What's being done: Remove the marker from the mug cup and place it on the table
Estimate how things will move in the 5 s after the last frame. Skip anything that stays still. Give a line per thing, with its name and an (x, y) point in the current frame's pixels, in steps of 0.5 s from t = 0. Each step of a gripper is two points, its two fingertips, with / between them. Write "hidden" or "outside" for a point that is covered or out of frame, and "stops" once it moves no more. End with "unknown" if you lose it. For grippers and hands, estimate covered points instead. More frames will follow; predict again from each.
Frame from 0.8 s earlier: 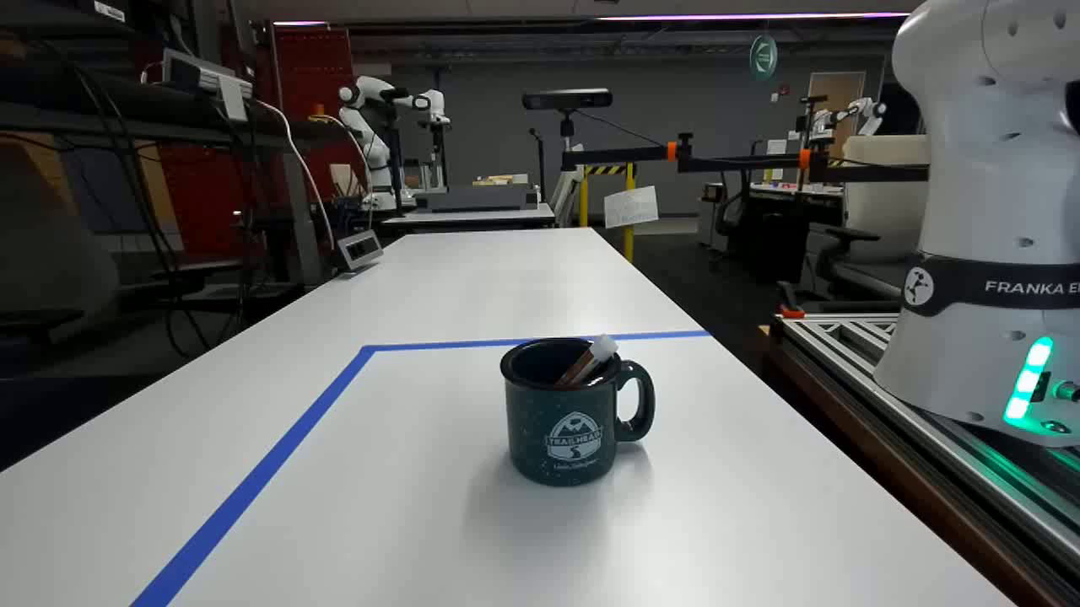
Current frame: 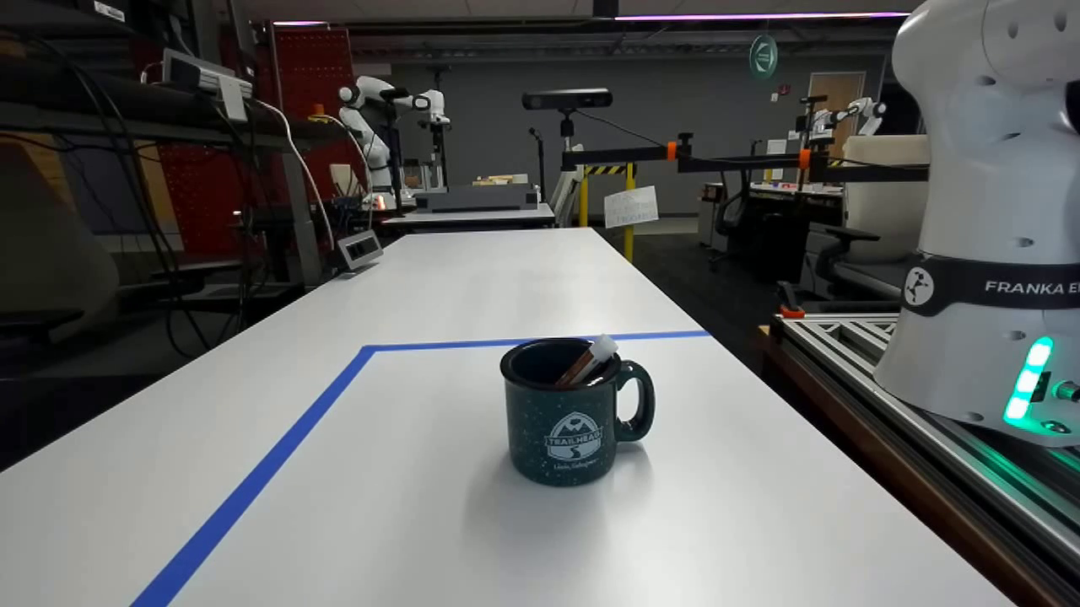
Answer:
gripper: (604, 18)/outside (575, 83)/(593, 53) (550, 143)/(556, 118) (552, 199)/(564, 190) (561, 232)/(582, 237) (564, 248)/(584, 257) (552, 271)/(571, 287) (545, 307)/(560, 325) (547, 340)/(561, 359) (551, 359)/(564, 377) (558, 368)/(571, 386)

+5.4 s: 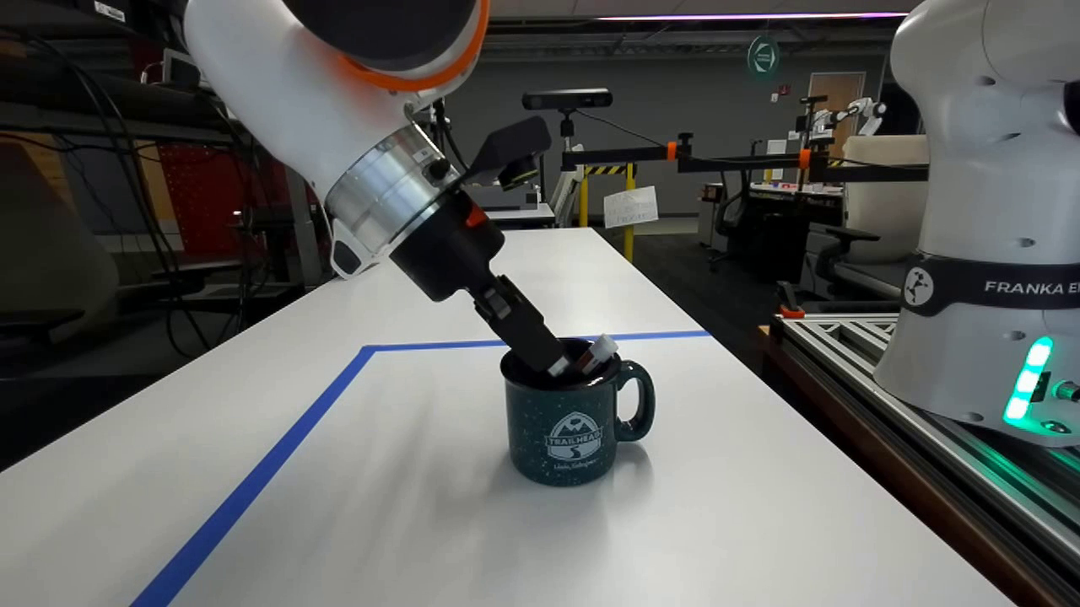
red-brown and white marker: (567, 383) (567, 383) (563, 347) (559, 308) (555, 270) (528, 297) (526, 341) (538, 382) (540, 390) (540, 385) (540, 378)
gripper: (565, 369)/(578, 385) (575, 374)/(586, 387) (588, 363)/(595, 370) (593, 291)/(600, 295) (568, 263)/(572, 267) (528, 297)/(527, 304) (539, 334)/(538, 341) (556, 368)/(557, 376) (557, 337)/(563, 358) (572, 276)/(587, 292) (541, 272)/(556, 294)

